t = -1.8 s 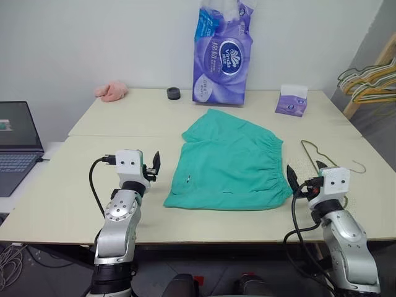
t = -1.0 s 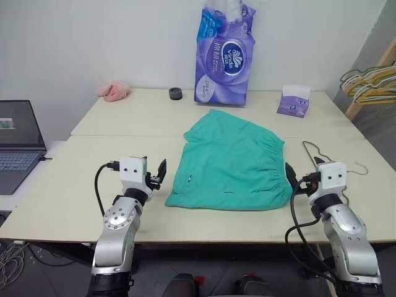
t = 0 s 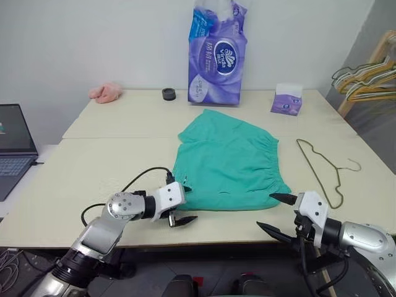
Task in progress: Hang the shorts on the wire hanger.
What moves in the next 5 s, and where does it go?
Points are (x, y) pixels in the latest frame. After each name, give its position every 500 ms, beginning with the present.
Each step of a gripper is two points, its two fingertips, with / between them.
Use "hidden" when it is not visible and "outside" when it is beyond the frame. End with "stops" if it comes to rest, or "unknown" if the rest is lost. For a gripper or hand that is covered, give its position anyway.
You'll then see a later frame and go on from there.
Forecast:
green shorts: (228, 165) (226, 164) (224, 160) (220, 175) (218, 204) (219, 212) (218, 209) (217, 205) stops
green wire hanger: (326, 169) (325, 170) (323, 167) (323, 167) (323, 167) (323, 167) (321, 166) (318, 165) (320, 164) (313, 156) (263, 158)
left gripper: (192, 189)/(199, 217) (194, 192)/(197, 205) (189, 186)/(191, 189) (186, 229)/(189, 232) (175, 272)/(178, 276) (183, 260)/(179, 279) (201, 220)/(202, 244) (219, 180)/(224, 208) (226, 172)/(231, 202) (214, 156)/(223, 182) (191, 143)/(201, 164)
right gripper: (256, 222)/(269, 196) (265, 223)/(275, 194) (261, 203)/(260, 179) (268, 206)/(269, 204) (279, 240)/(280, 238) (291, 249)/(279, 230) (305, 221)/(303, 204) (318, 193)/(327, 178) (322, 187)/(326, 183) (318, 180)/(321, 177) (292, 171)/(293, 168)

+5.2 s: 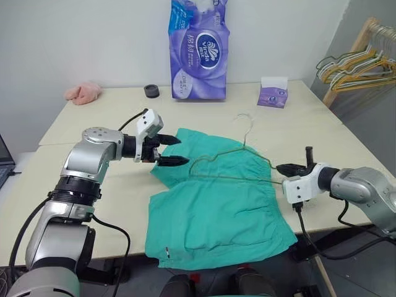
green wire hanger: (235, 161) (224, 167) (217, 170) (218, 172) (234, 182) (239, 186) (241, 188) (242, 189) (284, 195) (325, 201) (309, 199)
left gripper: (182, 142)/(190, 161) (185, 166)/(189, 180) (188, 188)/(189, 194) (189, 191)/(191, 196) (201, 192)/(202, 197) (205, 193)/(205, 200) (210, 192)/(209, 202) (213, 185)/(212, 204) (210, 180)/(210, 200) (207, 174)/(207, 197) (209, 174)/(210, 197)
right gripper: (277, 169)/(277, 166) (261, 170)/(262, 167) (251, 169)/(251, 166) (255, 184)/(251, 168) (273, 199)/(278, 177) (272, 205)/(274, 188) (270, 206)/(272, 196) (268, 207)/(270, 202) (295, 227)/(297, 223) (322, 247)/(324, 244) (316, 247)/(319, 244)

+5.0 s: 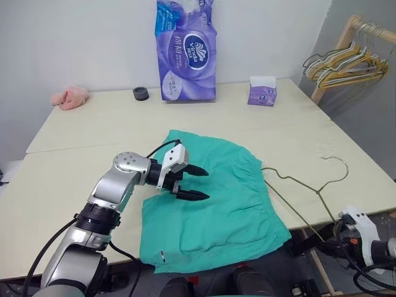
green shorts: (210, 206) (208, 207) (209, 205) (199, 205) (200, 208) (208, 205) (207, 205) (206, 205) (204, 205) (202, 209) (201, 210)
green wire hanger: (309, 199) (288, 196) (286, 189) (276, 183) (267, 168) (260, 171) (256, 171) (247, 165) (239, 169) (234, 175) (228, 179)
left gripper: (209, 174)/(210, 197) (200, 164)/(204, 184) (201, 163)/(204, 184) (201, 161)/(205, 182) (201, 160)/(206, 180) (202, 158)/(207, 178) (201, 147)/(207, 167) (202, 131)/(204, 157) (214, 150)/(210, 181) (208, 173)/(210, 176) (202, 179)/(205, 182)
right gripper: (316, 247)/(319, 244) (304, 242)/(307, 238) (309, 231)/(311, 227) (293, 224)/(295, 221) (284, 208)/(286, 205) (281, 209)/(283, 206) (277, 205)/(279, 202) (271, 195)/(273, 192) (265, 197)/(267, 194) (264, 198)/(265, 195) (262, 196)/(264, 192)

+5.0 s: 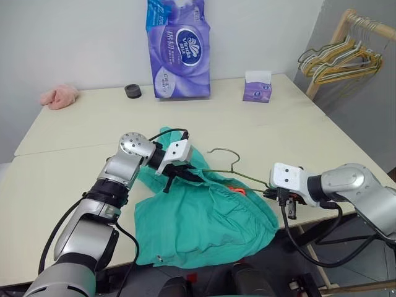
green shorts: (201, 210) (202, 209) (199, 209) (194, 211) (198, 210) (210, 211) (223, 213) (232, 212) (233, 208) (232, 204) (232, 204)
green wire hanger: (228, 179) (236, 177) (230, 158) (231, 155) (232, 152) (232, 160) (230, 172) stops
left gripper: (202, 179)/(205, 182) (205, 178)/(208, 181) (200, 165)/(203, 168) (202, 163)/(204, 166) (202, 161)/(205, 163) (201, 165)/(204, 168) (199, 171)/(201, 174) (198, 171)/(200, 174) (199, 167)/(202, 170) (202, 172)/(205, 174) (203, 174)/(206, 176)
right gripper: (262, 196)/(264, 192) (303, 204)/(311, 178) (269, 224)/(286, 211) (250, 227)/(263, 220) (252, 212)/(253, 209) (273, 209)/(274, 206) (291, 207)/(292, 204) (295, 197)/(297, 194) (283, 188)/(286, 179) (271, 188)/(278, 167) (266, 194)/(278, 175)

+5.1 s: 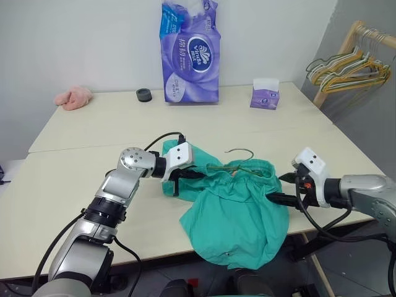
green wire hanger: (231, 173) (231, 173) (230, 173) (229, 173) (231, 172) (229, 174) (226, 182) (223, 192) stops
left gripper: (204, 174)/(206, 176) (204, 174)/(206, 176) (204, 174)/(206, 176) (204, 173)/(206, 175) (202, 171)/(204, 174) (199, 158)/(206, 172) (200, 170)/(205, 180) (196, 180)/(200, 191) (198, 171)/(199, 195) (195, 175)/(192, 202) (199, 177)/(196, 201)
right gripper: (265, 196)/(278, 178) (269, 187)/(282, 171) (259, 194)/(274, 175) (257, 192)/(268, 174) (254, 185)/(257, 183) (260, 193)/(262, 191) (264, 191)/(266, 188) (262, 186)/(264, 184) stops

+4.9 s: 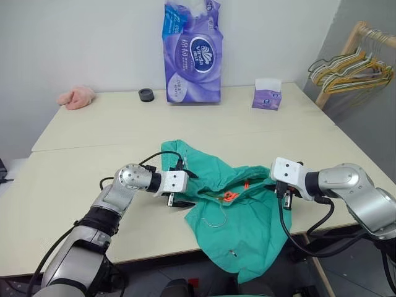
green wire hanger: (226, 193) (225, 190) (217, 176) (213, 181) (217, 183) (217, 183) (218, 182) stops
left gripper: (199, 178)/(196, 204) (200, 176)/(197, 187) (191, 182)/(194, 186) (187, 185)/(189, 189) (191, 184)/(193, 187) (190, 184)/(192, 188) (192, 184)/(194, 188) (193, 184)/(195, 187) stops
right gripper: (264, 187)/(266, 185) (264, 188)/(266, 186) (266, 187)/(269, 184) (265, 194)/(273, 168) (263, 200)/(266, 171) (251, 178)/(253, 176) (260, 192)/(266, 179) (260, 194)/(269, 174) (257, 197)/(267, 174) (251, 199)/(259, 177) (250, 196)/(254, 189)

